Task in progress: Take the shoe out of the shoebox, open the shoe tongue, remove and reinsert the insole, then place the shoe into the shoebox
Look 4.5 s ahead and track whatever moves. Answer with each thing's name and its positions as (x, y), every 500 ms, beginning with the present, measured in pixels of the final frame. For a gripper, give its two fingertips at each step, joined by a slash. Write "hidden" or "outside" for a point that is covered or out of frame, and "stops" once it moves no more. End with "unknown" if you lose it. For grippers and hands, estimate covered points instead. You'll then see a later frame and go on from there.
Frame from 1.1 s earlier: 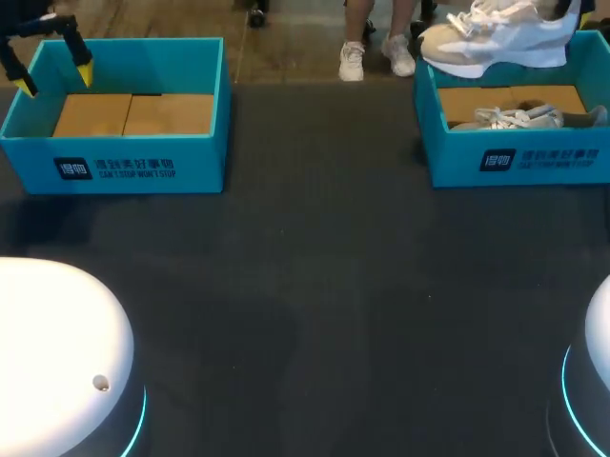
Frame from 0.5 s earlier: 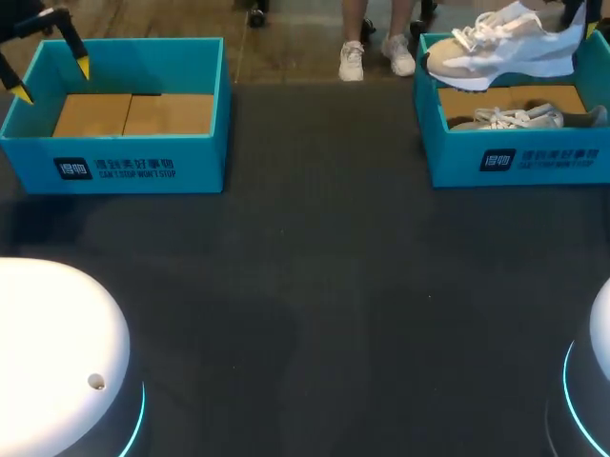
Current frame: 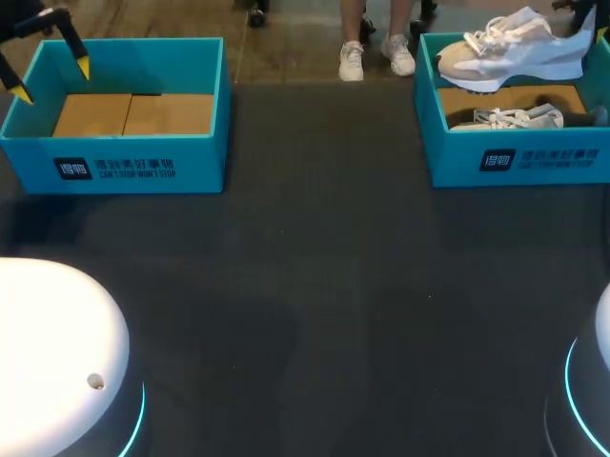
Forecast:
white sneaker: (519, 52) (523, 52) (525, 55) (526, 59) (521, 66) (517, 77) (515, 84) (513, 88) stops
robot's right gripper: (587, 44)/(594, 42) (590, 45)/(597, 44) (596, 52)/(603, 50) (597, 56)/(604, 54) (590, 64)/(597, 62) (584, 75)/(591, 74) (581, 87)/(588, 86) (575, 94)/(581, 93) (566, 95)/(583, 94) (550, 65)/(592, 63)

